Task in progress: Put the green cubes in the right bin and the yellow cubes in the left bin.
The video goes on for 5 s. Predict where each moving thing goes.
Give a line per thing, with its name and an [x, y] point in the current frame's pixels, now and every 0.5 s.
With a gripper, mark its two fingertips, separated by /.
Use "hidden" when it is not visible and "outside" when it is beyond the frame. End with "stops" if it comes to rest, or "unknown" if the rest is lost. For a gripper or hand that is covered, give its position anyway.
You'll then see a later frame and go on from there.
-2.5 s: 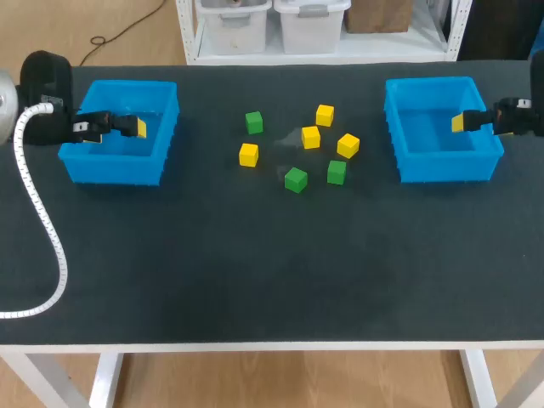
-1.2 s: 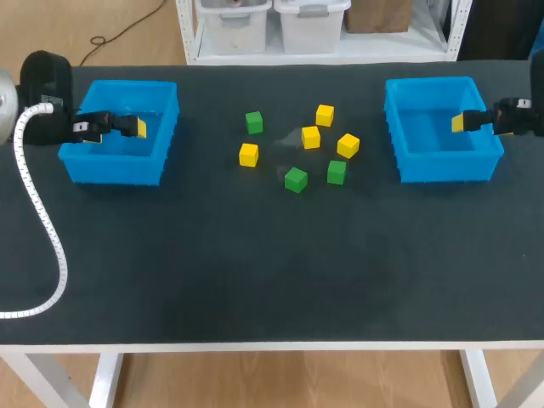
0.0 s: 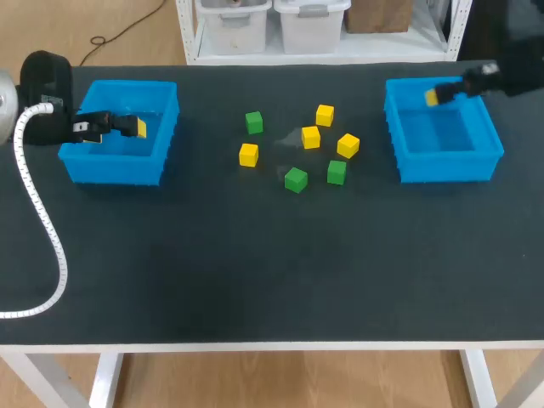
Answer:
green cube: [337, 173] [337, 173] [337, 173] [337, 173] [337, 173] [340, 170] [361, 136] [406, 86] [441, 97] hidden hidden
right gripper: [428, 99]/[470, 94] [385, 117]/[416, 106] [357, 147]/[379, 129] [331, 174]/[346, 150] [325, 181]/[341, 151] [328, 181]/[345, 157] [350, 145]/[371, 133] [393, 94]/[420, 82] [413, 110]/[444, 101] [373, 125]/[400, 112] [333, 140]/[357, 123]

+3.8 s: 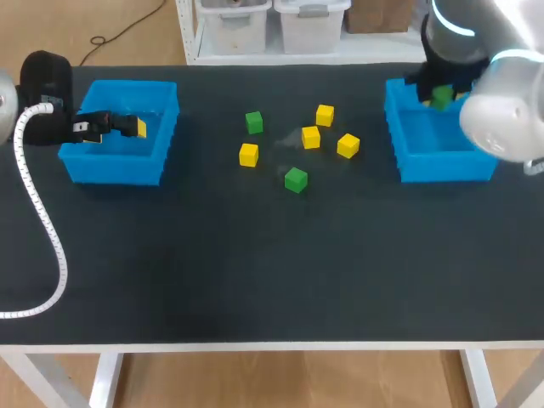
green cube: [441, 97] hidden hidden hidden hidden hidden hidden [430, 143] [430, 143] hidden hidden
green cube: [296, 180] [296, 180] [296, 180] [296, 180] [296, 180] [296, 180] [304, 158] [371, 96] [435, 79] hidden hidden
right gripper: [427, 105]/[458, 97] [387, 120]/[415, 108] [347, 135]/[371, 120] [307, 150]/[328, 131] [290, 171]/[321, 147] [289, 188]/[324, 163] [297, 169]/[320, 149] [361, 103]/[383, 92] [423, 84]/[448, 79] [394, 97]/[425, 90] [319, 100]/[361, 89]

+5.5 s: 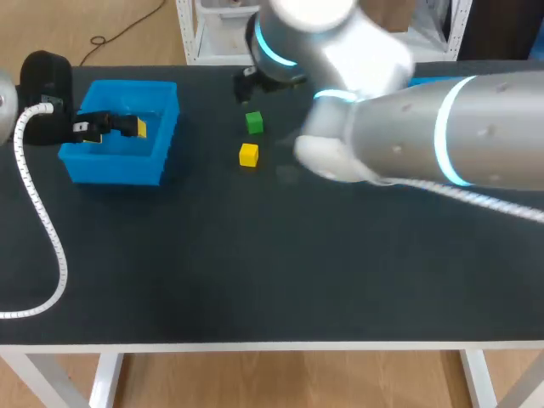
green cube: [254, 122] [254, 122] [254, 122] [259, 107] [264, 92] hidden [438, 83] [443, 101] [444, 113] [457, 150] [457, 150]
left gripper: [100, 140]/[144, 131] [100, 140]/[144, 131] [100, 140]/[144, 131] [100, 140]/[144, 131] [100, 140]/[144, 131] [100, 140]/[144, 131] [100, 140]/[144, 131] [100, 140]/[144, 131] [100, 140]/[144, 131] [100, 140]/[144, 131] [124, 129]/[172, 125]
right gripper: [245, 104]/[296, 88] [239, 117]/[287, 104] [233, 131]/[279, 120] [243, 114]/[277, 105] [254, 96]/[276, 90] [322, 62]/[342, 57] [401, 72]/[422, 69] [432, 106]/[454, 104] [432, 119]/[456, 118] [418, 119]/[473, 118] [417, 120]/[474, 119]

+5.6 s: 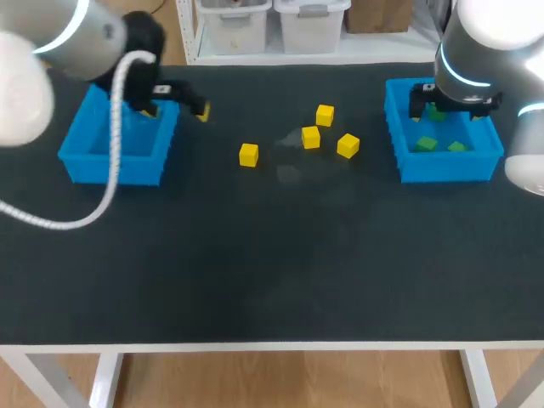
yellow cube: [248, 155] [248, 155] [248, 155] [248, 155] [248, 155] [218, 122] hidden hidden hidden hidden hidden
left gripper: [153, 116]/[205, 117] [184, 125]/[238, 132] [213, 141]/[263, 147] [225, 152]/[260, 156] [237, 163]/[258, 166] [193, 129]/[217, 132] [136, 127]/[174, 127] [161, 123]/[206, 129] [242, 118]/[286, 133] [287, 125]/[332, 145] [286, 125]/[326, 149]

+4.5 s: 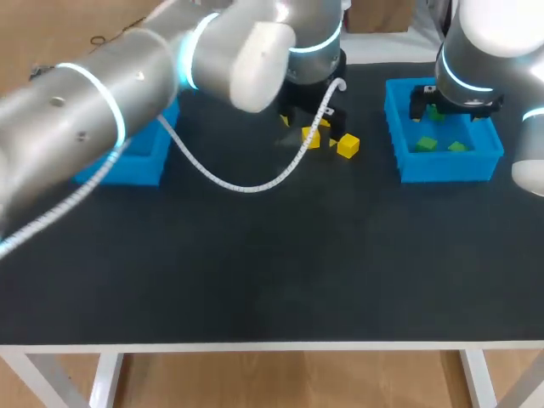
yellow cube: [310, 138] [310, 138] [310, 138] [309, 137] [309, 137] [309, 136] [310, 130] [248, 92] [157, 99] [139, 133] [139, 148]
left gripper: [287, 125]/[332, 145] [286, 125]/[326, 149] [285, 133]/[313, 152] [290, 146]/[303, 153] [289, 136]/[319, 151] [293, 131]/[330, 150] [299, 128]/[321, 139] [235, 88]/[257, 98] [144, 95]/[167, 101] [140, 102]/[182, 113] [203, 102]/[253, 117]

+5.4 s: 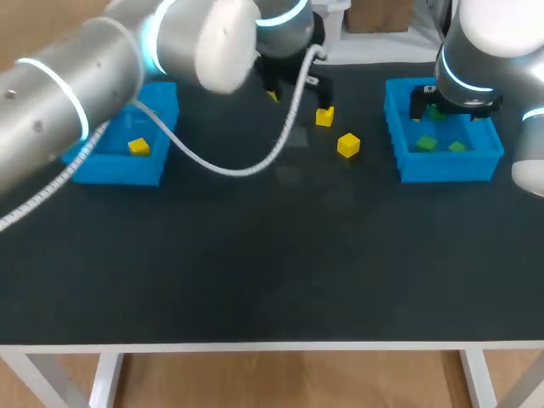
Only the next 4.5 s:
yellow cube: [325, 116] [325, 116] [325, 116] [324, 116] [323, 116] [298, 94] [200, 62] [161, 113] [147, 133] [148, 133]
left gripper: [276, 100]/[325, 116] [297, 100]/[343, 115] [301, 107]/[343, 122] [306, 113]/[337, 125] [312, 120]/[331, 127] [287, 99]/[308, 104] [187, 65]/[210, 71] [134, 102]/[167, 106] [154, 119]/[199, 130] [236, 133]/[278, 155]

